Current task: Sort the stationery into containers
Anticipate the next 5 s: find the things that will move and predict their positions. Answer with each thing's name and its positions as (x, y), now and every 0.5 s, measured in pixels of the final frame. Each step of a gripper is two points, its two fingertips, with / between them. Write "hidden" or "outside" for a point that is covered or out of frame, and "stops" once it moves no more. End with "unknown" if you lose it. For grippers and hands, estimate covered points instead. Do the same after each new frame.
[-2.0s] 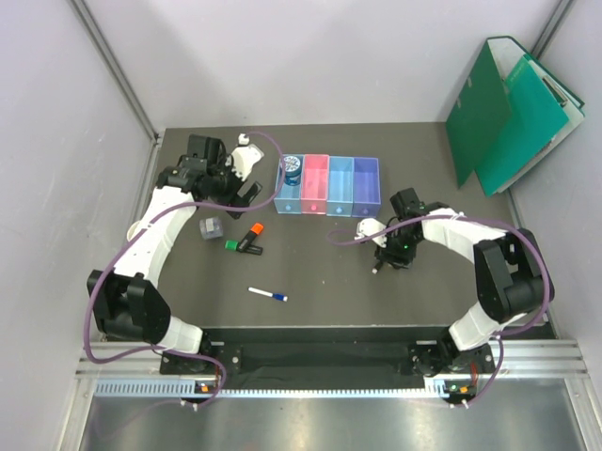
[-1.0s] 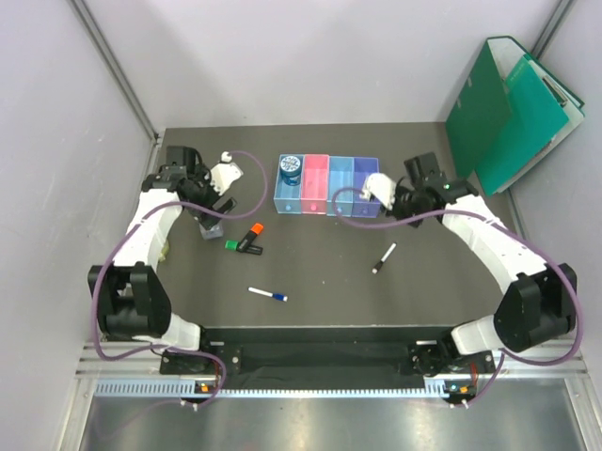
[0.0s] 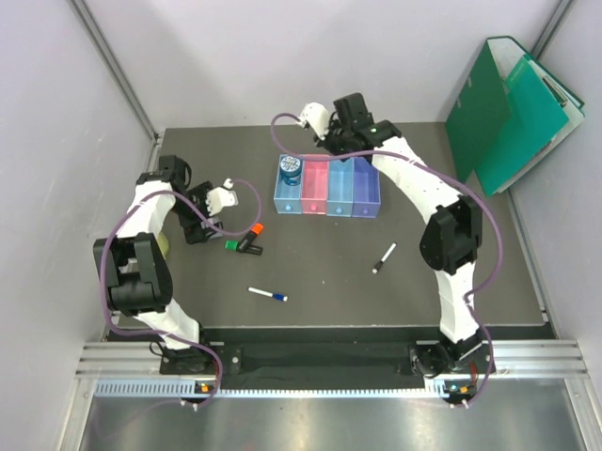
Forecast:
robot's left gripper: (199, 214)/(206, 241) (201, 215)/(208, 241) (202, 212)/(210, 238) (209, 210)/(216, 236) (213, 212)/(220, 237) (213, 213)/(220, 238) (213, 214)/(220, 240) (214, 216)/(219, 240) (214, 220)/(218, 235) (215, 217)/(219, 231) (214, 166)/(223, 183)
robot's right gripper: (331, 151)/(333, 149) (313, 151)/(315, 148) (306, 159)/(307, 156) (304, 159)/(305, 156) (295, 161)/(296, 159) (288, 180)/(289, 177) (289, 184)/(291, 177) (290, 184)/(294, 175) (294, 186)/(298, 176) (305, 167)/(310, 155) (327, 148)/(344, 124)

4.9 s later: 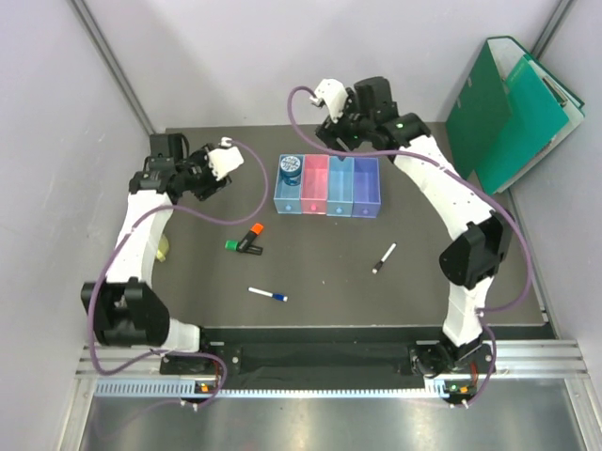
small clear plastic jar: hidden hidden (274, 158) (284, 156) (287, 160) hidden hidden hidden hidden hidden (311, 163)
robot's left gripper: (212, 169)/(221, 186) (265, 151)/(275, 172) (271, 153)/(283, 175) (276, 148)/(290, 171) (281, 154)/(293, 177) (292, 159)/(301, 181) (296, 168)/(304, 189) (304, 160)/(312, 182) stops
robot's right gripper: (327, 147)/(344, 124) (313, 170)/(326, 144) (333, 144)/(325, 141) (327, 154)/(312, 144) (328, 117)/(338, 110) (310, 153)/(332, 140) (321, 156)/(342, 138) (309, 177)/(325, 155) (307, 181)/(321, 158) (305, 183)/(318, 160) (304, 182)/(316, 160)

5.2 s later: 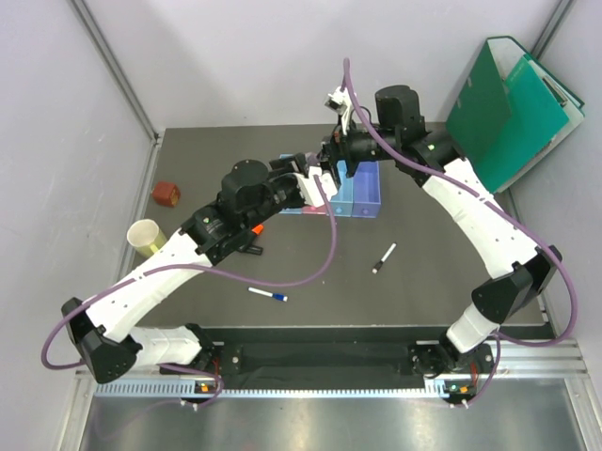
small clear plastic jar: (311, 163) (309, 161) (307, 161) (305, 163) (319, 153) (335, 151) (347, 149) (350, 147) (348, 149) stops
robot's left gripper: (304, 156)/(314, 177) (302, 153)/(313, 174) (301, 152)/(313, 177) (294, 152)/(311, 185) (285, 168)/(305, 203) (305, 142)/(328, 176) (314, 144)/(329, 173) (328, 153)/(329, 171) (334, 148)/(332, 167) (337, 143)/(335, 163) (342, 145)/(341, 160)
robot's right gripper: (303, 182)/(315, 160) (305, 175)/(313, 161) (305, 175)/(313, 161) (307, 177)/(316, 163) (319, 161)/(329, 149) (341, 167)/(347, 154) (356, 157)/(362, 146) (359, 151)/(359, 144) (359, 155)/(358, 149) (355, 154)/(354, 149) (353, 154)/(353, 149)

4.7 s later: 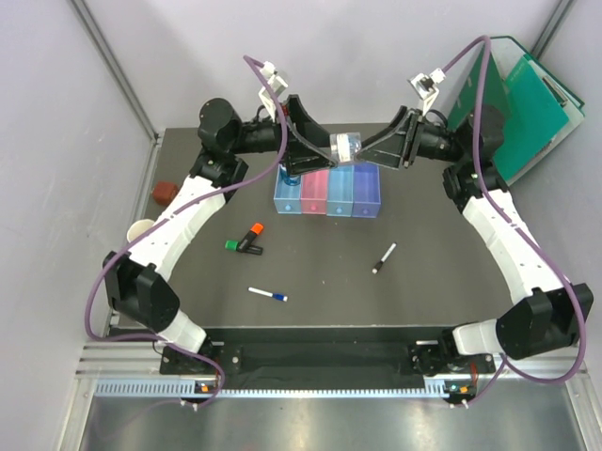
small clear plastic jar: (345, 148) (344, 148) (340, 148) (317, 152) (324, 159) (336, 171) hidden hidden hidden hidden hidden
robot's left gripper: (339, 142)/(337, 161) (342, 145)/(341, 159) (337, 140)/(339, 154) (308, 141)/(320, 156) (314, 150)/(320, 168) (338, 165)/(338, 184) (332, 155)/(331, 175) (350, 164)/(347, 184) (351, 162)/(343, 181) (352, 163)/(340, 180) (350, 165)/(336, 181)
robot's right gripper: (354, 154)/(354, 148) (353, 154)/(352, 149) (359, 152)/(366, 143) (388, 148)/(416, 132) (426, 154)/(461, 134) (475, 150)/(518, 133) (472, 160)/(514, 144) (469, 164)/(510, 149) (468, 165)/(510, 151) stops

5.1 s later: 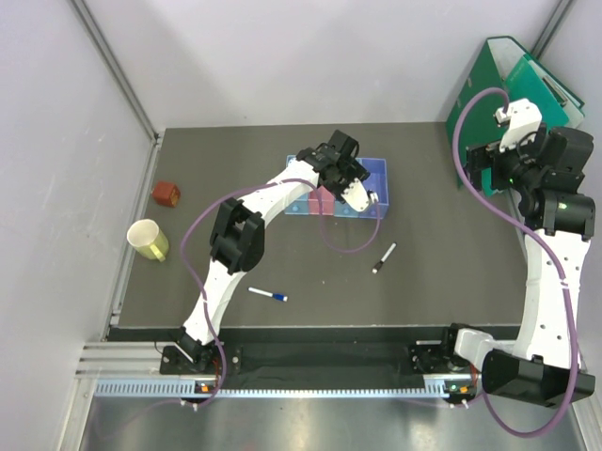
orange-capped highlighter: hidden hidden hidden (250, 237) (250, 237) (250, 237) (250, 237) (251, 235) (256, 217) (280, 188) (325, 165)
robot's left gripper: (349, 165)/(336, 180) (350, 166)/(336, 181) (352, 165)/(334, 181) (345, 136)/(339, 162) (261, 189)/(273, 220) (240, 222)/(256, 245) (244, 222)/(259, 240) (245, 234)/(251, 240) (247, 232)/(252, 237) (270, 176)/(277, 180) (322, 165)/(329, 168)
robot's right gripper: (466, 168)/(507, 155) (465, 168)/(506, 155) (465, 168)/(506, 155) (460, 173)/(499, 158) (422, 212)/(452, 193) (417, 231)/(444, 207) (417, 229)/(445, 206) (418, 224)/(446, 200) (417, 225)/(445, 202) (406, 255)/(432, 240) (391, 237)/(420, 235)

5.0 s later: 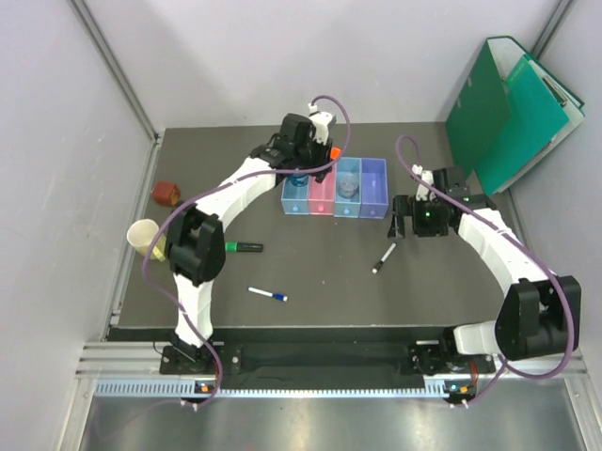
orange-capped highlighter: (328, 163) (323, 176) (322, 180) (325, 184) stops
black-capped white marker: (384, 258) (384, 258) (384, 258) (384, 258) (384, 254) (383, 246) (391, 200) (391, 161) (380, 153) (372, 154) (370, 176)
robot's left gripper: (323, 166)/(329, 168) (320, 172)/(327, 174) (320, 178)/(327, 180) (318, 179)/(332, 183) (313, 172)/(331, 178) (277, 166)/(294, 182) (256, 202)/(274, 210) (226, 249)/(256, 251) (224, 261)/(253, 256) (228, 260)/(257, 254) (232, 250)/(260, 246)
robot's right gripper: (389, 236)/(419, 234) (386, 242)/(414, 247) (378, 243)/(402, 247) (377, 251)/(399, 253) (385, 253)/(387, 253) (381, 248)/(381, 248) (389, 199)/(389, 199) (400, 128)/(400, 128) (380, 147)/(380, 146) (368, 150)/(368, 150) (368, 176)/(368, 176)

